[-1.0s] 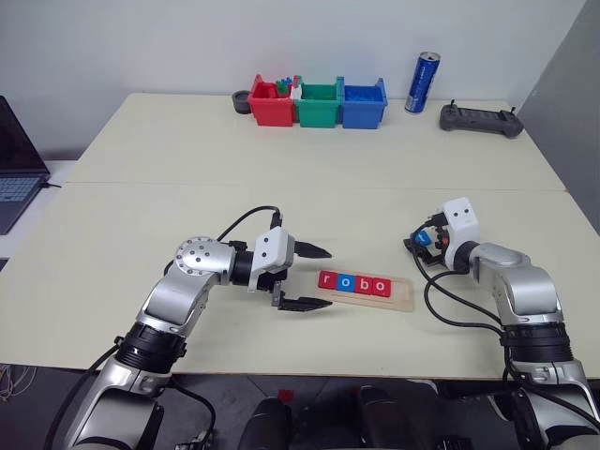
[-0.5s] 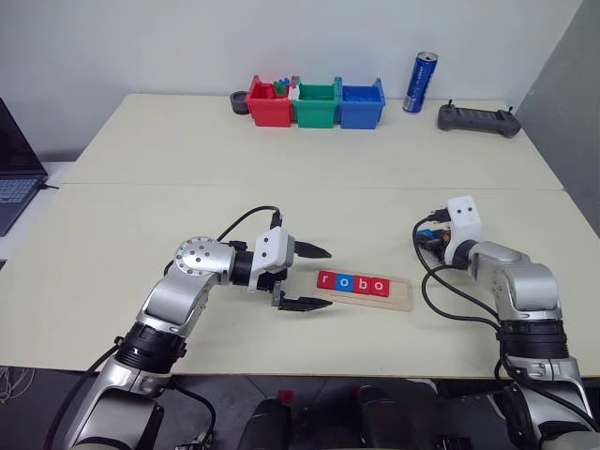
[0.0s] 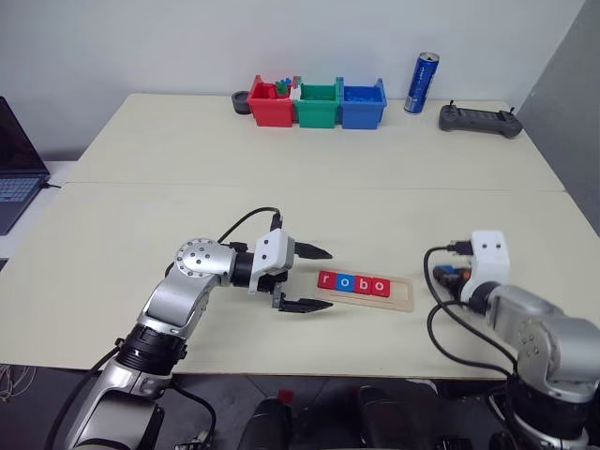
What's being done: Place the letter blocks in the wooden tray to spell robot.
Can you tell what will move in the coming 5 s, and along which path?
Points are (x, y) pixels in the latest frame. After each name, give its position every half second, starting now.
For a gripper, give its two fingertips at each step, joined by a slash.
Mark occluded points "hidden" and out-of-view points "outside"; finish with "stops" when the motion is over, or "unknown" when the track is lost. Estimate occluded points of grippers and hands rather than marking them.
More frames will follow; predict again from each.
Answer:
blue letter t block: (444, 272) (448, 278) (445, 278) (442, 278) (440, 279) (420, 279) (406, 284) (401, 288) stops
left gripper: (333, 258)/(334, 304) (335, 254)/(336, 301) (336, 253)/(337, 300) (337, 252)/(337, 299) (337, 252)/(338, 298) (340, 246)/(342, 295) stops
right gripper: (449, 269)/(433, 274) (451, 272)/(437, 279) (447, 262)/(433, 291) (450, 258)/(438, 293) (440, 265)/(430, 296) (420, 269)/(415, 292) (407, 274)/(404, 294) (403, 276)/(400, 297) (412, 271)/(407, 294) (411, 277)/(409, 287) (410, 288)/(410, 291)

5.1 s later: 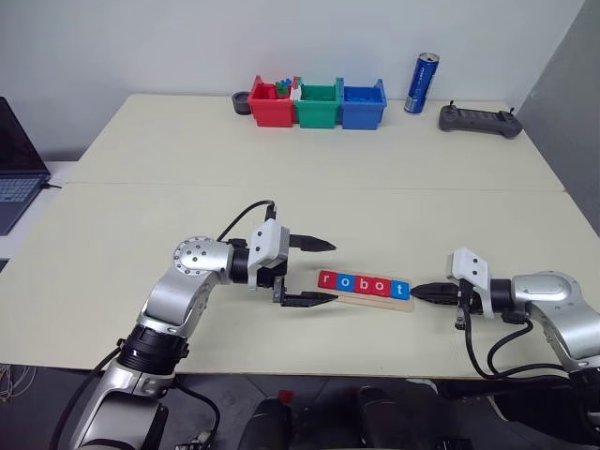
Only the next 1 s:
left gripper: (337, 247)/(338, 296) (336, 248)/(338, 297) (315, 252)/(320, 297)
right gripper: (411, 290)/(411, 292) (407, 289)/(407, 292) (413, 272)/(408, 307)

